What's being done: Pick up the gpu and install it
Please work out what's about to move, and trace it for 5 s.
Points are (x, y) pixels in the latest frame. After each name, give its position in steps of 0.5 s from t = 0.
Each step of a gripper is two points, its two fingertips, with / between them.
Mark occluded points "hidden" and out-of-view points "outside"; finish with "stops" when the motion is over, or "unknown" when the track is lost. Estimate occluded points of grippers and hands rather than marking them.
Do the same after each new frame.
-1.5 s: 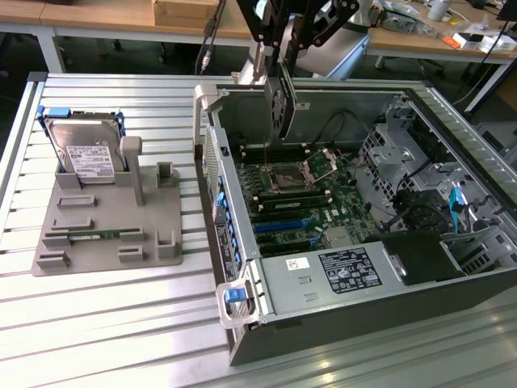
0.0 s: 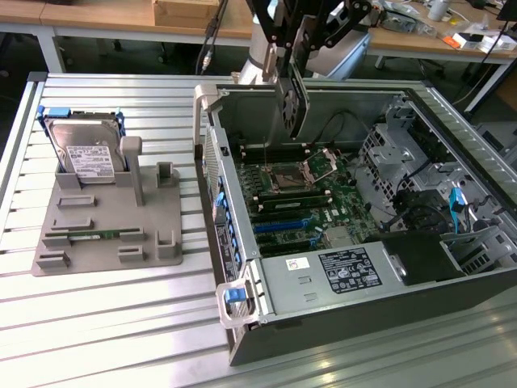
graphics card with black fan: (290, 86) (296, 86) (301, 86) (305, 86) (310, 87) (315, 87) (321, 87) (327, 88) (333, 88) (339, 88) (347, 88)
gripper: (296, 73)/(283, 72) (301, 73)/(289, 73) (306, 73)/(294, 73) (311, 74)/(299, 73) (316, 74)/(304, 73) (320, 74)/(308, 73) (325, 74)/(313, 74) (332, 74)/(320, 74) (339, 75)/(327, 74) (345, 75)/(334, 74) (353, 75)/(341, 75)

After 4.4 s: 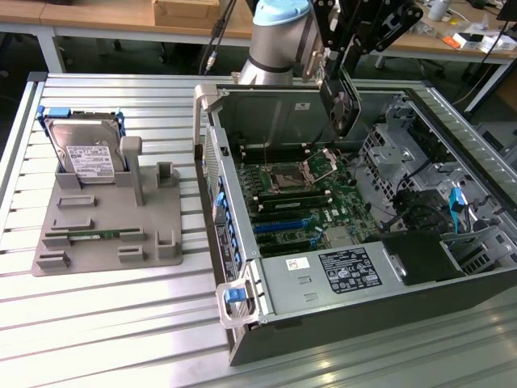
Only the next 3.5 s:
graphics card with black fan: (338, 88) (345, 88) (351, 88) (357, 88) stops
gripper: (344, 75)/(333, 74) (351, 75)/(339, 75) (357, 75)/(346, 75) (364, 76)/(352, 75) stops

